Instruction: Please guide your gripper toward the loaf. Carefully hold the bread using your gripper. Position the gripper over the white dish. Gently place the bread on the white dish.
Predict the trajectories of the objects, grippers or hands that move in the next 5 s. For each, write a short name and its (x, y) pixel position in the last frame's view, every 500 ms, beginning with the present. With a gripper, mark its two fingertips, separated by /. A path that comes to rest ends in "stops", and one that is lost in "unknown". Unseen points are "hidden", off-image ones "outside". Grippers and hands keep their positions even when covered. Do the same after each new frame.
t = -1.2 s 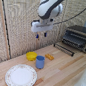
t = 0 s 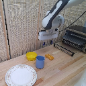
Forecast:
small golden bread loaf: (49, 57) (49, 57) (49, 57) (50, 57) (50, 57) (51, 51) (52, 45) (47, 42) (42, 40) (33, 50) (24, 60)
gripper: (51, 43)/(45, 44) (51, 49)/(44, 51) (51, 52)/(45, 54) (54, 55)/(48, 57) (53, 57)/(49, 58) (53, 55)/(49, 56) (54, 45)/(50, 46) (51, 38)/(47, 39) (44, 39)/(39, 40) (36, 45)/(31, 46) (27, 57)/(21, 58)

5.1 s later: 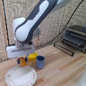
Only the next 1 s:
small golden bread loaf: (23, 62) (22, 68) (21, 75)
gripper: (26, 60)/(19, 62) (24, 71)/(17, 73) (23, 75)/(16, 77)

